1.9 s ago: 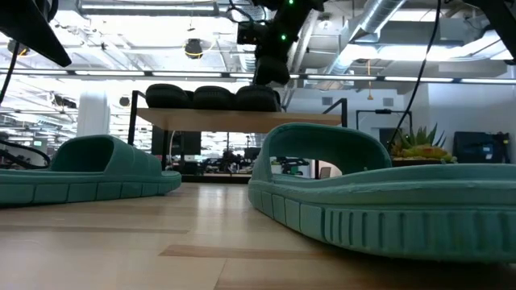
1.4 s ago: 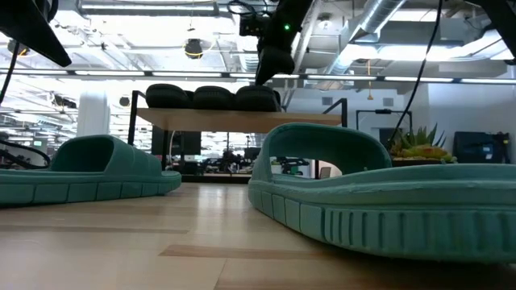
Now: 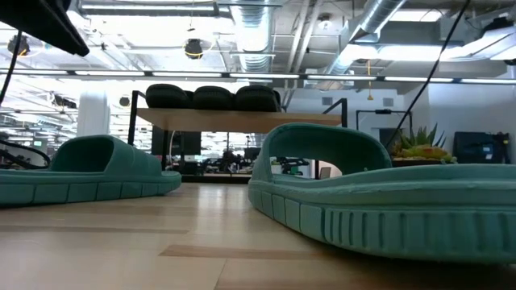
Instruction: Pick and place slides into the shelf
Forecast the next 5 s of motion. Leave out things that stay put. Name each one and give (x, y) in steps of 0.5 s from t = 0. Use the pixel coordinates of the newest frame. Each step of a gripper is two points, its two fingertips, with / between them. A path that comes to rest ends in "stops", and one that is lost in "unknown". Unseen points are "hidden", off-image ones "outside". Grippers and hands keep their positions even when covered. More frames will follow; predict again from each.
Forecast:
robot's left gripper: (87, 55)/(82, 55) (108, 51)/(105, 52) (122, 59)/(120, 61) (133, 65)/(133, 67) (137, 66)/(137, 67) (136, 67)/(136, 68) (136, 67)/(136, 68) (135, 68)/(135, 69) stops

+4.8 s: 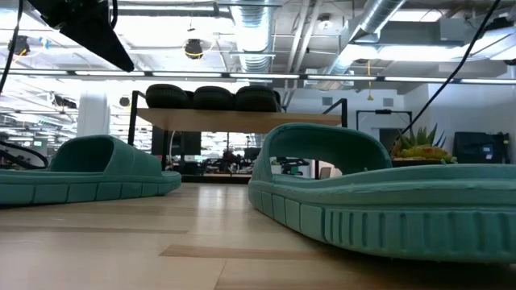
dark gray slide sandal: hidden hidden hidden hidden hidden (478, 88) (427, 47) (372, 32) (351, 39) (338, 48) (326, 58)
robot's left gripper: (132, 72)/(133, 72) (133, 72)/(133, 72) (133, 71)/(133, 72) (133, 71)/(133, 71) (134, 70)/(135, 70) (135, 70)/(135, 70) (130, 74)/(129, 74) (123, 78)/(123, 79) (123, 78)/(122, 79) (124, 77)/(123, 78) (128, 74)/(127, 75)
robot's right gripper: outside outside outside outside outside (507, 62)/(505, 62) (417, 33)/(416, 33) (356, 22)/(356, 22) (329, 49)/(329, 48) (328, 63)/(328, 62) (321, 63)/(321, 62)

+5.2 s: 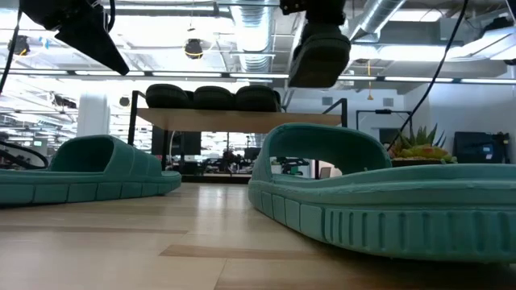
dark gray slide sandal: (319, 57) (313, 64) (312, 70) (310, 75) (309, 79) (309, 81) (308, 82) (306, 90) (310, 91) (311, 95) (311, 97)
robot's right gripper: (315, 59)/(315, 58) (309, 66)/(309, 65) (308, 72)/(308, 72) (305, 77)/(305, 77) (306, 81)/(306, 80) (305, 83)/(305, 83) (303, 84)/(303, 83) (301, 97)/(301, 96) (305, 99)/(305, 98) stops

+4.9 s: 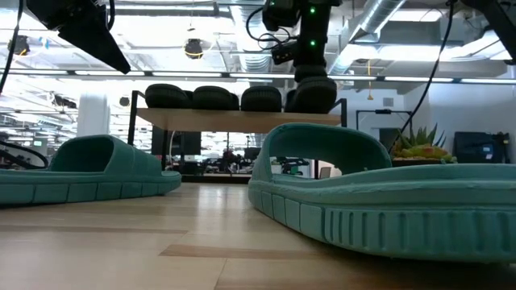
robot's left gripper: (129, 73)/(129, 74) (129, 73)/(129, 74) (129, 73)/(129, 74) (129, 73)/(129, 74) (129, 73)/(130, 74) (129, 73)/(130, 74) (129, 73)/(130, 74) (129, 73)/(130, 74) (129, 73)/(130, 74) (124, 77)/(124, 78) (139, 66)/(138, 65)
robot's right gripper: (305, 102)/(305, 99) (304, 103)/(304, 101) (304, 103)/(304, 102) (303, 98)/(303, 96) (305, 98)/(305, 97) (305, 96)/(304, 95) (303, 91)/(302, 90) (301, 75)/(301, 74) (302, 35)/(302, 36) outside outside

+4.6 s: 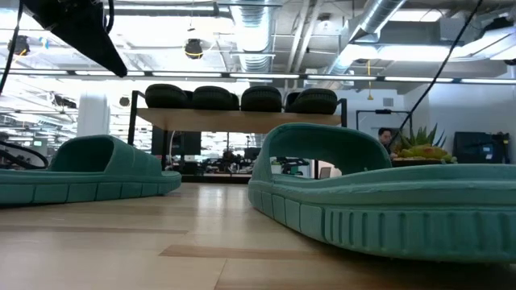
robot's left gripper: (125, 77)/(125, 76) (139, 66)/(139, 64) (148, 65)/(149, 64) (158, 61)/(160, 58) (173, 44)/(176, 38) (180, 35)/(183, 28) (170, 44)/(169, 40) (151, 57)/(146, 52) (96, 84)/(84, 79) (83, 101)/(70, 104) (86, 131)/(75, 137)
robot's right gripper: outside outside outside outside outside outside outside (317, 5)/(317, 12) (325, 3)/(324, 10) (369, 16)/(369, 21) outside/(386, 2)

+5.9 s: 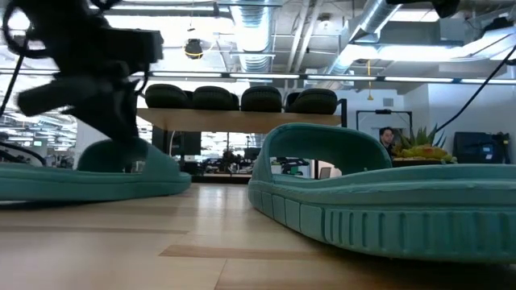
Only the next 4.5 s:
green slide sandal: (98, 175) (152, 174) (152, 174) (134, 172) (127, 172) (124, 172) (118, 172) (124, 162) (148, 152) (170, 155)
robot's left gripper: (135, 141)/(130, 147) (164, 146)/(161, 151) (158, 152)/(158, 152) (158, 143)/(158, 143) (152, 142)/(150, 143) (137, 144)/(134, 149) (133, 146)/(132, 150) (143, 139)/(143, 139) (158, 130)/(158, 130) (179, 131)/(179, 131)

